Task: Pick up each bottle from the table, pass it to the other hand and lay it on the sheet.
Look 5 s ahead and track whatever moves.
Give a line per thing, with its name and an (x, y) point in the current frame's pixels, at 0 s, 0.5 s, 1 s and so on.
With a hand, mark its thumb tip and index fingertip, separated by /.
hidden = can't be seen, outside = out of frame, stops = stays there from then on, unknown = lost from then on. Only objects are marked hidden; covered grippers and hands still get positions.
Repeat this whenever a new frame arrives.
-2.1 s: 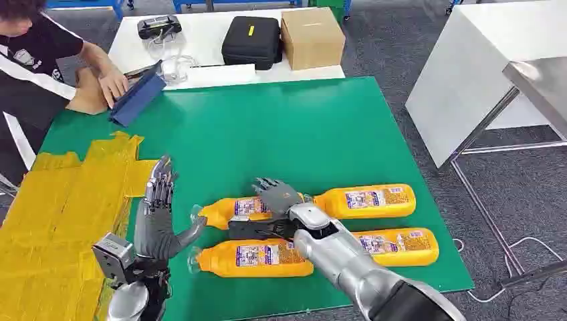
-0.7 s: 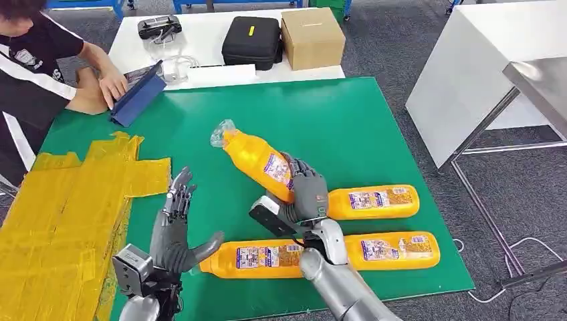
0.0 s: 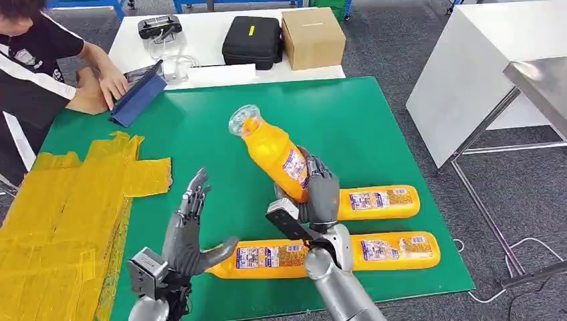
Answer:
orange detergent bottle: (275, 160) (237, 179) (206, 206) (198, 203) (198, 203) (177, 193) (157, 184) (137, 174) (117, 190) (104, 196) (103, 192)
left robot hand: (237, 239)/(203, 169) (240, 236)/(214, 165) (237, 232)/(214, 164) (232, 228)/(223, 182) (231, 226)/(220, 185) (204, 214)/(195, 174) (176, 202)/(170, 163) (149, 191)/(144, 153) (137, 203)/(127, 167) (126, 207)/(113, 172) (127, 195)/(108, 163)
right robot hand: (276, 188)/(299, 149) (237, 220)/(256, 173) (215, 252)/(223, 194) (213, 247)/(219, 189) (211, 247)/(218, 189) (225, 241)/(240, 178) (239, 235)/(261, 167) (252, 229)/(283, 156) (254, 226)/(283, 152) (254, 224)/(283, 150) (252, 227)/(276, 155)
person's left hand: (103, 91)/(112, 107) (117, 79)/(127, 88) (151, 49)/(159, 47) (152, 57)/(162, 58) (150, 64)/(159, 62) (150, 63)/(159, 60) stops

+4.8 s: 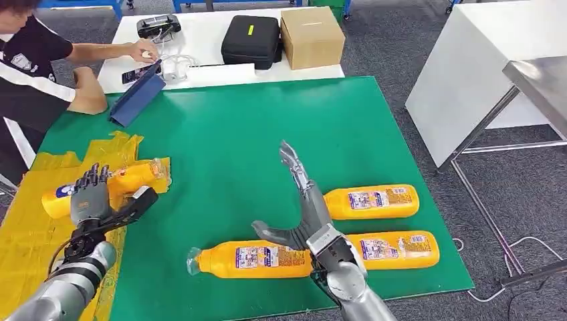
orange detergent bottle: (103, 189) (104, 196) (104, 196) (104, 196) (104, 196) (104, 196) (104, 196) (104, 196) (104, 196) (104, 196) (124, 160)
orange detergent bottle: (253, 259) (253, 259) (253, 259) (253, 259) (256, 251) (258, 243) (260, 238) (257, 203) (274, 183) (241, 197) (224, 197)
left robot hand: (122, 200)/(107, 167) (135, 188)/(109, 157) (157, 181)/(96, 141) (156, 184)/(88, 144) (162, 187)/(97, 148) (168, 191)/(107, 152) (171, 193)/(112, 154) (171, 194)/(113, 157) (221, 236)/(208, 179) (219, 237)/(211, 184) (215, 225)/(199, 182)
right robot hand: (253, 224)/(282, 151) (250, 231)/(268, 160) (256, 282)/(237, 225) (268, 291)/(248, 239) (272, 279)/(254, 233) (276, 268)/(259, 226) (278, 260)/(262, 221) (275, 234)/(277, 191) (283, 217)/(298, 175) (258, 232)/(264, 185) (250, 238)/(258, 187)
person's right hand: (83, 69)/(74, 69) (83, 69)/(74, 69) (83, 69)/(74, 69) (83, 69)/(74, 69) (84, 70)/(75, 70) (85, 71)/(76, 71) (86, 71)/(77, 71) (84, 71)/(75, 71) (75, 62)/(81, 58) (108, 175)/(105, 194) (97, 130)/(97, 146)

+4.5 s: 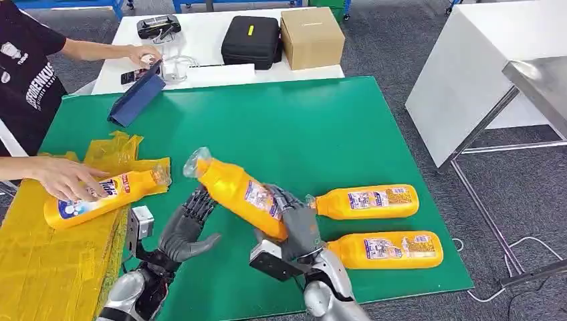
orange detergent bottle: (104, 196) (124, 160) (144, 124) (165, 89) stops
orange detergent bottle: (241, 197) (224, 197) (207, 197) (190, 198) (170, 184) (150, 181) (141, 195) (148, 187) (156, 185) (159, 189) (159, 189)
left robot hand: (219, 237)/(211, 184) (215, 225)/(199, 182) (212, 213)/(187, 180) (208, 200)/(175, 177) (193, 192)/(154, 165) (163, 198)/(151, 162) (163, 210)/(162, 179) (169, 204)/(160, 168) (180, 206)/(161, 160) (190, 217)/(155, 154) (195, 224)/(152, 152)
right robot hand: (258, 232)/(264, 185) (250, 238)/(258, 187) (241, 244)/(252, 188) (233, 249)/(246, 189) (242, 236)/(267, 173) (263, 218)/(295, 150) (272, 207)/(313, 141) (275, 211)/(303, 148) (295, 219)/(306, 160) (349, 221)/(353, 165) (374, 219)/(383, 166)
person's right hand: (108, 175)/(105, 194) (97, 130)/(97, 146) (85, 86)/(89, 98) (74, 42)/(81, 50) (63, 69)/(53, 71) (81, 67)/(73, 67) stops

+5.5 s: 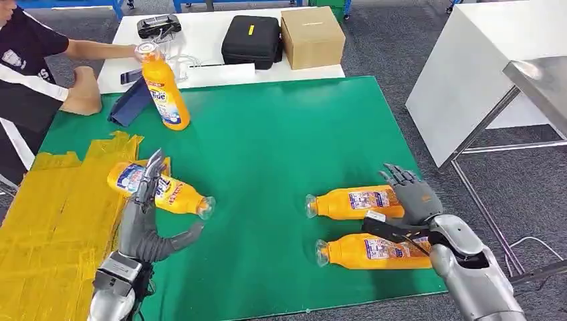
orange detergent bottle: (159, 189) (159, 189) (159, 189) (147, 137) (142, 104) stops
orange detergent bottle: (365, 202) (363, 199) (359, 190) (343, 164) (314, 154) (291, 164) (259, 174) (239, 177) (236, 183) (231, 189) (229, 191)
left robot hand: (201, 226)/(160, 150) (206, 219)/(167, 148) (207, 216)/(168, 148) (217, 223)/(184, 152) (226, 223)/(198, 152) (230, 217)/(204, 149) (235, 210)/(211, 149) (240, 209)/(218, 153) (245, 214)/(220, 167) (245, 215)/(221, 174) (243, 212)/(221, 175)
right robot hand: (372, 219)/(380, 172) (369, 216)/(377, 176) (366, 208)/(373, 172) (360, 189)/(364, 150) (321, 185)/(336, 147) (286, 197)/(311, 163) (255, 211)/(279, 176) (238, 222)/(260, 183) (235, 228)/(256, 187) (231, 232)/(252, 192) (228, 232)/(251, 196)
person's right hand: (83, 69)/(75, 69) (69, 107)/(81, 112) (126, 149)/(121, 174) (132, 128)/(146, 158) (127, 109)/(154, 128) (92, 81)/(107, 91) (71, 65)/(69, 71) (78, 70)/(69, 71) stops
person's left hand: (143, 60)/(153, 57) (144, 53)/(154, 44) (146, 56)/(156, 50) (147, 57)/(157, 52) stops

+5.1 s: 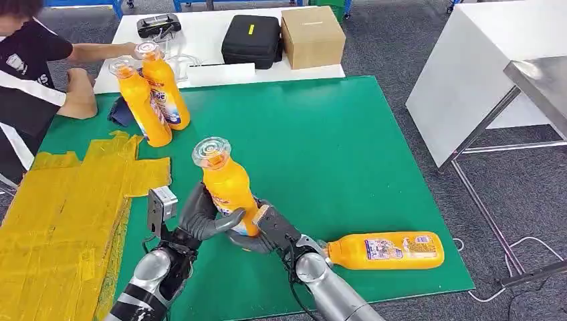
orange detergent bottle: (229, 192) (204, 179) (179, 166) (128, 168) (113, 188) (118, 196) (122, 204) (122, 221) (121, 232) (121, 230) (122, 226)
left robot hand: (243, 211)/(221, 176) (220, 198)/(191, 162) (198, 184)/(162, 149) (152, 182)/(138, 144) (137, 201)/(134, 164) (140, 206)/(134, 166) (154, 211)/(143, 169) (163, 208)/(115, 167) (157, 205)/(89, 169) (165, 208)/(92, 171) (173, 210)/(96, 171)
right robot hand: (228, 232)/(251, 197) (252, 223)/(268, 179) (277, 215)/(285, 161) (314, 205)/(302, 149) (322, 202)/(306, 145) (319, 203)/(304, 146) (307, 216)/(295, 158) (316, 251)/(306, 187) (352, 278)/(345, 212) (386, 277)/(386, 218) (412, 274)/(419, 222)
person's right hand: (78, 70)/(69, 71) (78, 70)/(69, 71) (78, 70)/(69, 71) (78, 70)/(69, 71) (78, 70)/(69, 71) (79, 71)/(70, 72) (80, 71)/(71, 72) (79, 71)/(70, 71) (82, 90)/(77, 96) (94, 141)/(95, 157) (105, 185)/(106, 212)

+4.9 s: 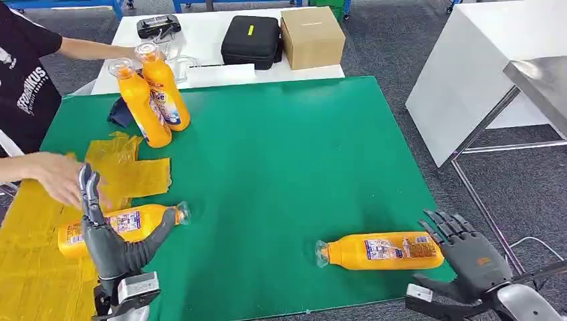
orange detergent bottle: (121, 228) (123, 221) (108, 128) (108, 117) (107, 106) stops
orange detergent bottle: (383, 251) (383, 251) (380, 250) (365, 235) (350, 219) (344, 227) (353, 223) (353, 222) (358, 221) stops
left robot hand: (172, 210)/(95, 172) (175, 208)/(99, 169) (185, 207)/(113, 164) (193, 209)/(126, 164) (200, 212)/(138, 165) (206, 213)/(146, 166) (209, 216)/(152, 168) (208, 218)/(152, 171) stops
right robot hand: (414, 276)/(420, 223) (405, 268)/(413, 219) (377, 262)/(385, 221) (361, 245)/(372, 209) (346, 227)/(358, 198) (339, 221)/(352, 193) (330, 238)/(332, 192) (317, 255)/(315, 197) (306, 248)/(329, 204) (336, 262)/(349, 211) (352, 260)/(356, 210)
person's right hand: (103, 181)/(110, 207) (112, 202)/(90, 233) (97, 131)/(128, 148) (90, 125)/(107, 137) (83, 120)/(87, 127) (78, 87)/(73, 87) (75, 78)/(67, 75) (74, 82)/(66, 80) stops

